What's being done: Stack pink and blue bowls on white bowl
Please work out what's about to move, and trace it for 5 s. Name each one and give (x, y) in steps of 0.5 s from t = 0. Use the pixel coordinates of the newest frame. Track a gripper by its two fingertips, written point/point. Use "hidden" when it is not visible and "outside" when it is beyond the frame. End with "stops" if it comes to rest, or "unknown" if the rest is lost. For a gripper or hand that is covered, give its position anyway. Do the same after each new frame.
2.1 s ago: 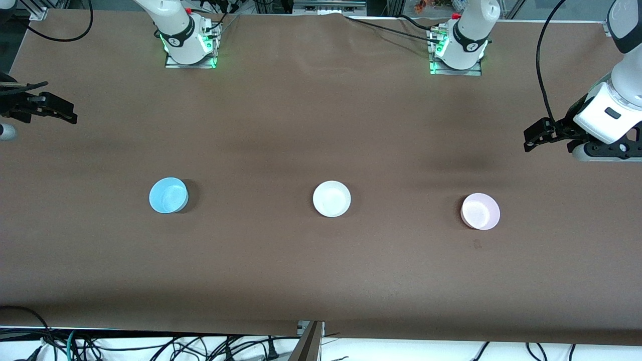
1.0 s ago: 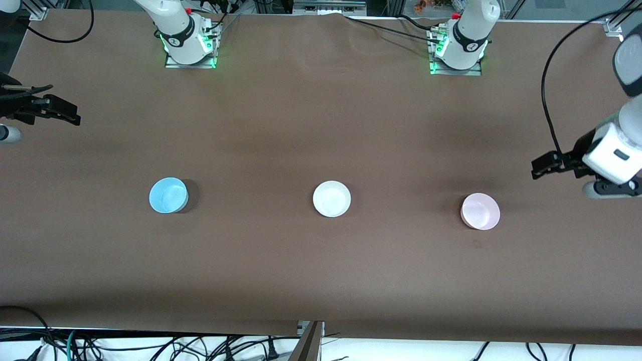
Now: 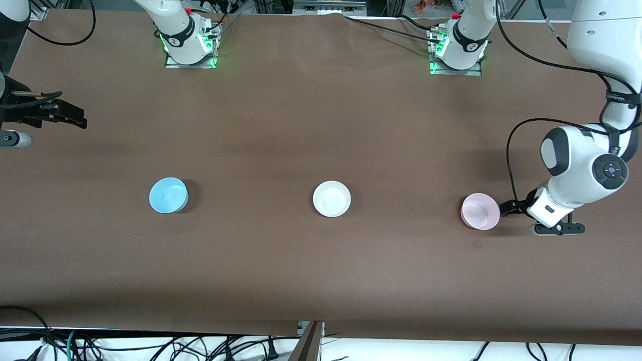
pink bowl: (480, 212) (480, 212) (480, 212) (475, 211) (470, 211) (437, 207) (389, 195) (362, 189) (347, 190) (333, 191) (330, 196)
robot's left gripper: (504, 214)/(532, 213) (491, 209)/(517, 208) (488, 207)/(505, 206) (492, 206)/(497, 206) (489, 208)/(490, 208) (457, 206)/(458, 206) (400, 190)/(401, 189) (364, 176)/(365, 175) (348, 179)/(348, 179) (345, 181)/(345, 181) (340, 185)/(341, 184)
robot's right gripper: (42, 124)/(83, 124) (46, 129)/(86, 131) (68, 155)/(104, 155) (97, 184)/(127, 183) (116, 193)/(140, 190) (126, 198)/(148, 195) (134, 201)/(156, 197) (142, 201)/(156, 199) (145, 201)/(155, 199) (150, 200)/(154, 199) (156, 199)/(156, 199)

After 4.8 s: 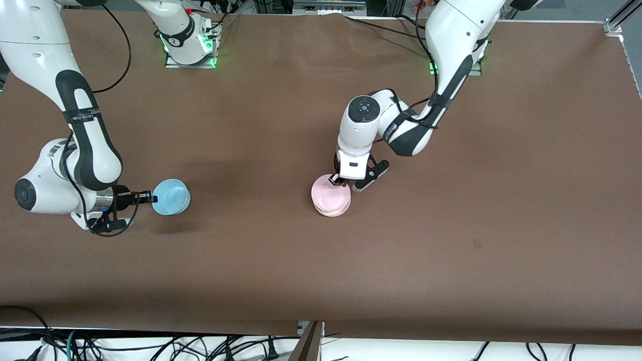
blue bowl: (172, 197) (173, 199) (183, 196) (220, 194) (269, 198) (303, 202) (323, 200) (330, 197) stops
robot's left gripper: (342, 184)/(343, 183) (340, 188)/(341, 187) (334, 195)/(346, 185) (347, 203)/(361, 190) (379, 197)/(398, 182) (462, 168)/(491, 157) (517, 168)/(552, 163) (510, 158)/(545, 157) (512, 143)/(547, 142) (522, 140)/(558, 139) (536, 140)/(576, 138)
robot's right gripper: (154, 200)/(155, 199) (155, 201)/(156, 201) (166, 199)/(167, 199) (204, 194)/(204, 194) (256, 192)/(256, 193) (288, 196)/(288, 197) (308, 192)/(309, 192) (318, 187)/(318, 187) stops

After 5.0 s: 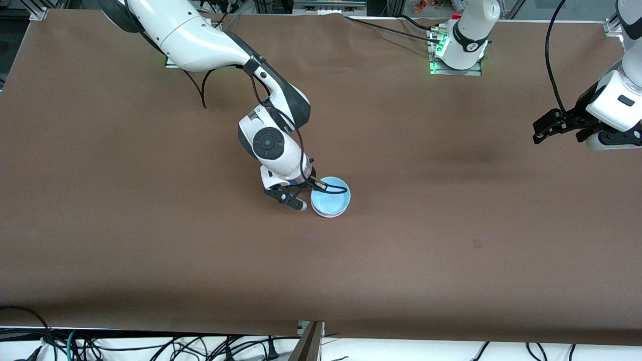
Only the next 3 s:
robot's right gripper: (315, 188)/(316, 189) (315, 189)/(315, 189) (307, 187)/(320, 193) (251, 193)/(279, 199) (150, 187)/(185, 183) (69, 135)/(111, 131) (45, 113)/(86, 112)

